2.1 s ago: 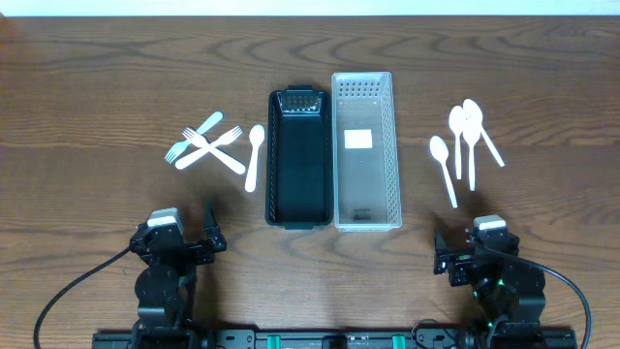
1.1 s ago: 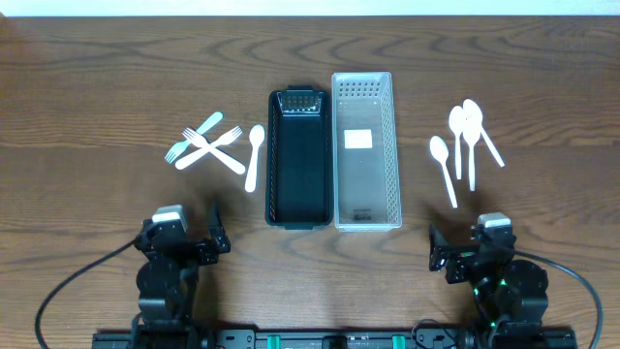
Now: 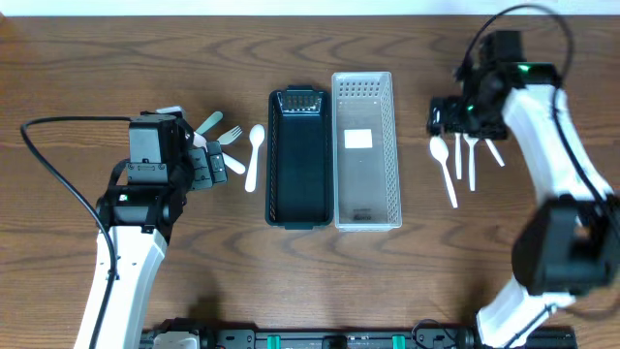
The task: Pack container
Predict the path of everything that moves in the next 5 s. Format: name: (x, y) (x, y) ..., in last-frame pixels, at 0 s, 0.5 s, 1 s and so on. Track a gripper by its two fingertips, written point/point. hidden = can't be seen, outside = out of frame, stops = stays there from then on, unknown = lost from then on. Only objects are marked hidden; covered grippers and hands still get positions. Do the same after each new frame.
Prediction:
white plastic spoon: (443, 170) (445, 171) (442, 171) (437, 161) (407, 123) (355, 151) (361, 148) stops
white plastic spoon: (457, 141) (472, 142) (470, 140) (470, 140) (470, 140) (470, 140) (470, 140) (470, 140) (469, 141) (452, 137) (392, 134)
robot's right gripper: (428, 135)/(471, 138) (428, 160)/(454, 162) (432, 164)/(444, 164) (442, 169)/(444, 169) (404, 106)/(404, 106) (351, 127)/(366, 126) (464, 84)/(503, 81) (455, 121)/(476, 106) (452, 145)/(465, 134) (452, 144)/(456, 142) (376, 89)/(377, 89)

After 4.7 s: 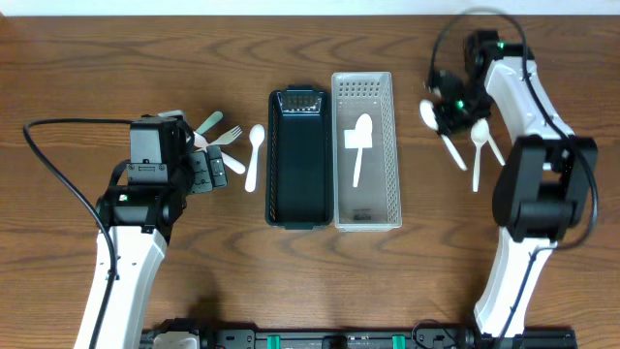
white plastic spoon: (442, 134) (359, 134) (348, 145) (348, 150) stops
white plastic spoon: (478, 153) (478, 153) (478, 153) (478, 153) (477, 153) (476, 154) (472, 151) (413, 151) (358, 154) stops
white plastic spoon: (485, 130) (485, 130) (485, 130) (485, 130) (486, 130) (487, 130) (496, 127) (504, 125) stops
robot's right gripper: (435, 125)/(435, 125) (346, 115)/(346, 115) (345, 125)/(354, 126) (414, 96)/(442, 99) (481, 137)/(504, 147) (467, 154)/(484, 161) (467, 156)/(468, 157) (397, 113)/(398, 113) (372, 118)/(390, 119) (492, 87)/(527, 83) (480, 121)/(503, 114)

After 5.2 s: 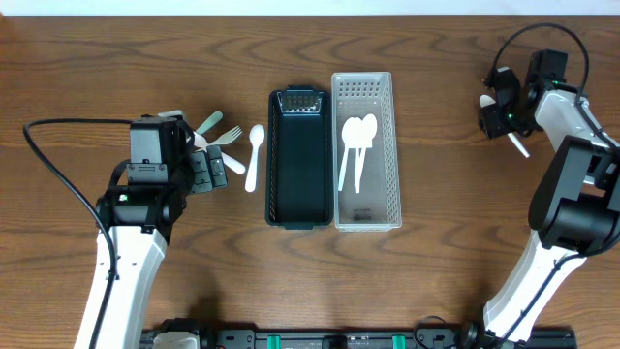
white plastic spoon: (504, 125) (493, 136) (445, 130) (386, 147) (374, 151) stops
white plastic fork: (214, 151) (214, 151) (214, 151) (214, 151) (214, 151) (214, 151) (213, 152) (208, 162) (212, 139) (274, 148) (289, 152)
robot's left gripper: (165, 169)/(215, 159) (165, 169)/(215, 159) (165, 169)/(215, 159) (179, 181)/(227, 172) (185, 181)/(217, 160) (212, 169)/(231, 143) (215, 163)/(227, 147) (213, 172)/(217, 168) (219, 142)/(223, 140) (293, 147)/(297, 147) (248, 144)/(280, 146)
robot's right gripper: (481, 124)/(502, 118) (490, 130)/(493, 130) (439, 124)/(440, 124) (371, 125)/(383, 127) (424, 85)/(452, 93) (469, 101)/(497, 113) (470, 105)/(495, 116) (471, 109)/(493, 118) stops

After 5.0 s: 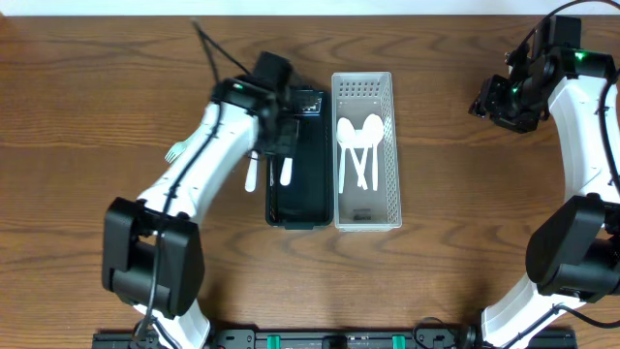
white plastic fork: hidden (211, 152) (211, 152) (213, 158) (215, 166) (265, 156) (299, 163) (303, 169) stops
robot's left gripper: (253, 145)/(284, 147) (207, 125)/(232, 139) (213, 150)/(226, 163) (213, 153)/(225, 165) (217, 165)/(219, 166) (268, 127)/(270, 127) (256, 143)/(286, 143) (172, 107)/(199, 121) (165, 134)/(184, 147) (170, 143)/(187, 156) (180, 153)/(187, 156)

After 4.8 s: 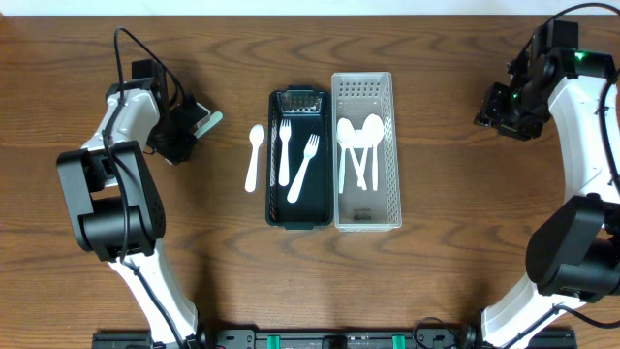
mint green plastic fork: (194, 137) hidden hidden (304, 141) (299, 145) (303, 145) stops
white wide-handled spoon: (254, 158) (254, 158) (254, 158) (254, 158) (254, 158) (254, 158) (254, 158) (253, 158) (262, 155) (284, 148) (307, 169)
robot's left gripper: (174, 150)/(186, 158) (196, 140)/(201, 142) (286, 146)/(292, 146) (243, 146)/(278, 141) (218, 154)/(250, 151) (229, 160)/(257, 161) (239, 140)/(266, 143) (244, 136)/(266, 139) (246, 144)/(258, 146) (257, 109)/(271, 114) (294, 137)/(325, 145)

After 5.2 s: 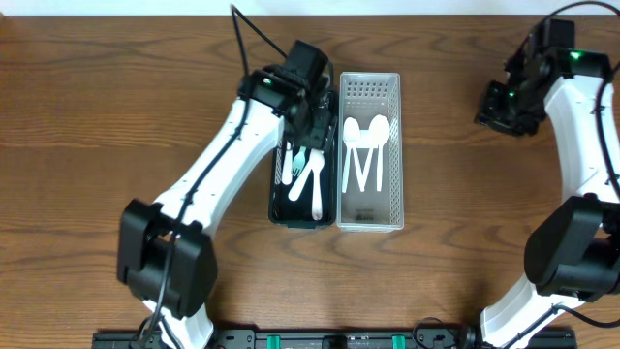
robot's left gripper: (292, 129)/(325, 136) (213, 104)/(259, 104) (167, 108)/(217, 102) (100, 169)/(174, 167) (70, 235)/(153, 231) stops
robot's right gripper: (474, 119)/(487, 124) (404, 139)/(404, 139) (407, 139)/(407, 139) (532, 81)/(535, 80) (514, 214)/(603, 195) (505, 241)/(583, 231) (535, 224)/(612, 238) (487, 218)/(548, 229) (463, 228)/(515, 237) (457, 232)/(507, 241) (455, 234)/(505, 243)

